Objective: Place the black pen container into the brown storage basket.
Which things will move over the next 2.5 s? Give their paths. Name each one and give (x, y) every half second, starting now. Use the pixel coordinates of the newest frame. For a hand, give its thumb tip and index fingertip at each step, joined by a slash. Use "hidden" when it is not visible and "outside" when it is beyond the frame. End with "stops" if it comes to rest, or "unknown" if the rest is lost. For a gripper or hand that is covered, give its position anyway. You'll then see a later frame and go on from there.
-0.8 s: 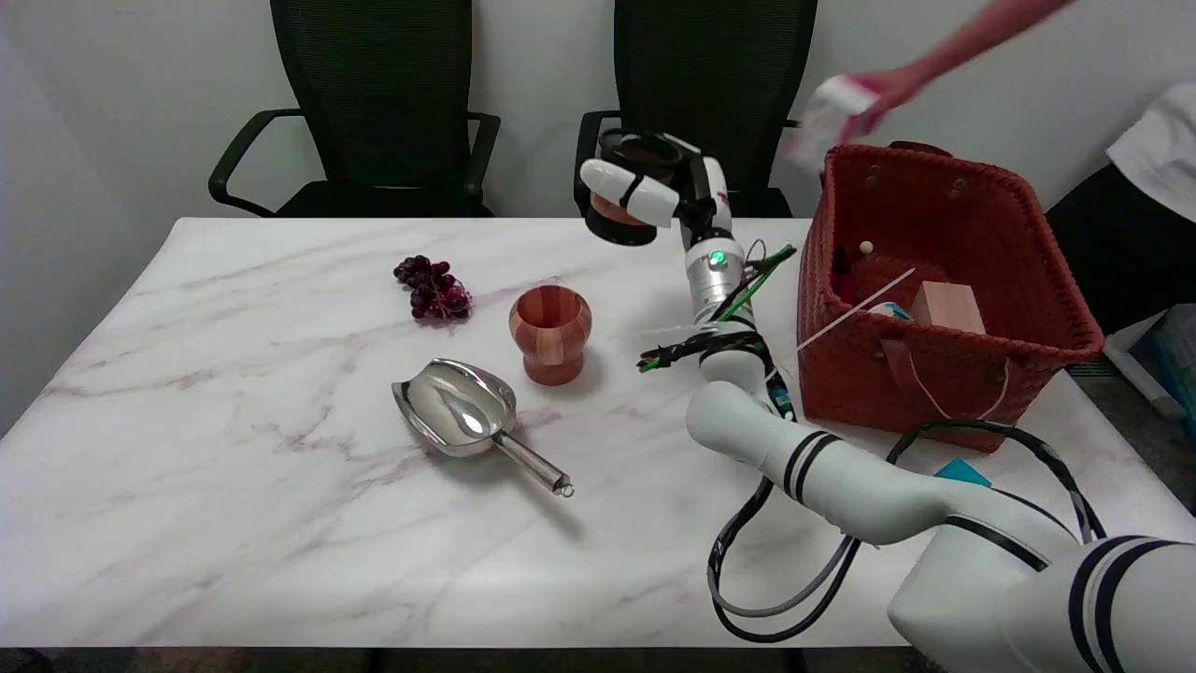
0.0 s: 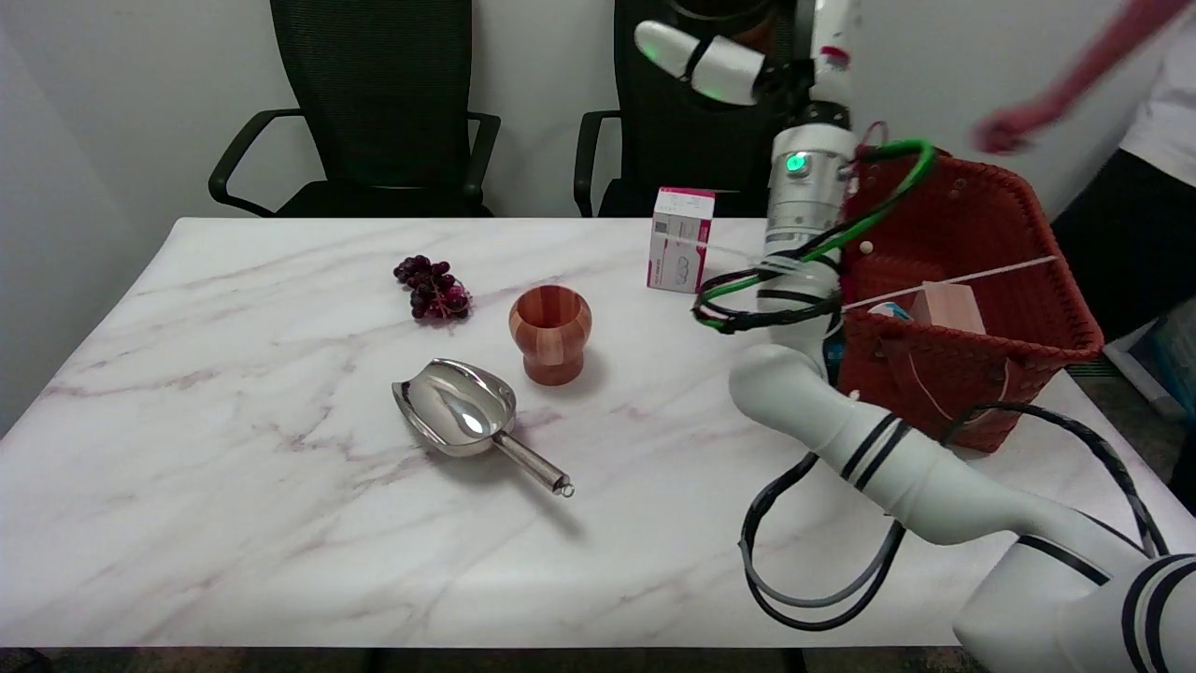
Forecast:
black mesh pen container: (720, 24) (884, 28) (972, 72) (965, 147) (924, 227) (895, 275)
white robot hand: (641, 34)/(740, 0) (787, 26)/(904, 0) (882, 79)/(1003, 11) (886, 167)/(1005, 67) (860, 246)/(987, 129) (869, 250)/(1024, 122)

